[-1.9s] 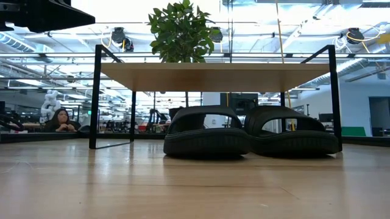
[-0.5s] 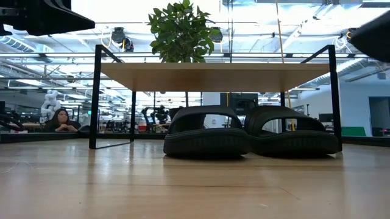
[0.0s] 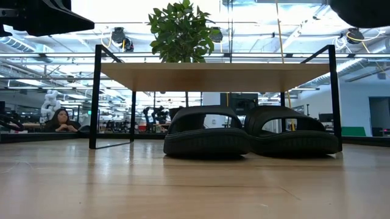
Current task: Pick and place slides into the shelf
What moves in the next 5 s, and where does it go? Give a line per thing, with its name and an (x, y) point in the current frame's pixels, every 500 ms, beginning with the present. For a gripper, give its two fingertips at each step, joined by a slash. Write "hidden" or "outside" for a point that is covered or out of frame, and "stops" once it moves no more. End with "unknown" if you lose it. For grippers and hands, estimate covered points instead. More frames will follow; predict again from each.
black slide sandal: (363, 9) (328, 1) (280, 5) (266, 13) (269, 28) (272, 42) (273, 49) (272, 51) (271, 54) (271, 54) (273, 57)
robot's right gripper: outside outside outside (272, 2)/(272, 3) (269, 24)/(268, 25) (278, 35)/(278, 36) (274, 44)/(273, 44) (267, 55)/(266, 57) (268, 59)/(265, 64) (270, 59)/(264, 68) (272, 53)/(266, 61)

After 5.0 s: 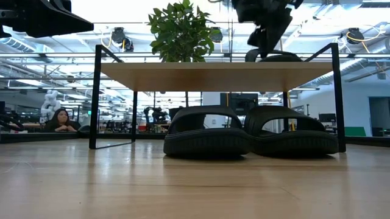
robot's left gripper: (93, 25)/(92, 25) (93, 24)/(92, 24) (93, 25)/(92, 25) (93, 25)/(92, 25) (93, 24)/(92, 24) (100, 7)/(100, 7) (100, 19)/(100, 19) (100, 25)/(100, 25) (102, 38)/(102, 38) (101, 60)/(101, 60) (105, 70)/(105, 69)
robot's right gripper: (272, 53)/(266, 61) (263, 49)/(258, 56) (261, 61)/(258, 62) (268, 58)/(264, 61) (265, 61)/(262, 61) (254, 46)/(252, 47) outside outside outside outside outside

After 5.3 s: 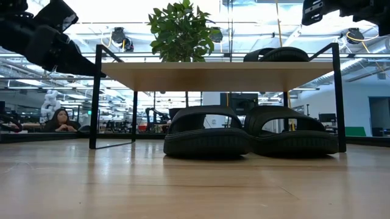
robot's left gripper: (108, 74)/(108, 74) (111, 75)/(111, 75) (99, 47)/(99, 47) (58, 21)/(56, 19) outside outside outside outside outside outside outside
robot's right gripper: outside outside outside outside outside outside stops

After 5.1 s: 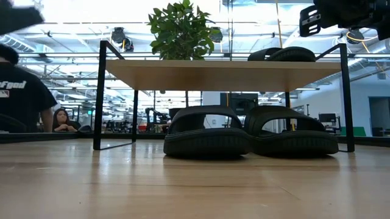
black slide sandal: hidden hidden hidden hidden (182, 10) (173, 16) (167, 21) (166, 33) (164, 40) (162, 47) (163, 46)
robot's left gripper: outside outside outside outside outside (170, 16)/(169, 16) outside (175, 29)/(175, 28) (173, 32)/(173, 31) (170, 57)/(170, 56) (173, 65)/(172, 59)

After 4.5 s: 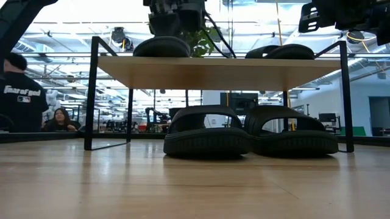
robot's left gripper: (170, 57)/(170, 56) (173, 65)/(172, 59) (174, 68)/(169, 50) (177, 56)/(166, 45) (174, 13)/(168, 9) (168, 7)/(166, 6) outside outside outside (93, 1)/(93, 1) (85, 17)/(85, 17)
robot's right gripper: outside outside outside outside (314, 2)/(314, 2) (318, 9)/(318, 9) outside outside outside outside (331, 3)/(331, 3)

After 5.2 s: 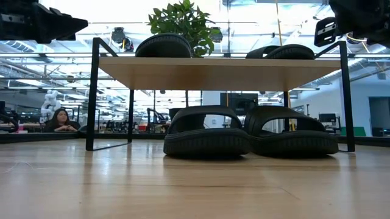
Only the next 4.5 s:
robot's right gripper: (331, 3)/(331, 3) (331, 4)/(331, 4) (331, 4)/(331, 4) (331, 4)/(331, 4) (331, 4)/(331, 4) (323, 7)/(323, 7) (303, 32)/(303, 32) stops

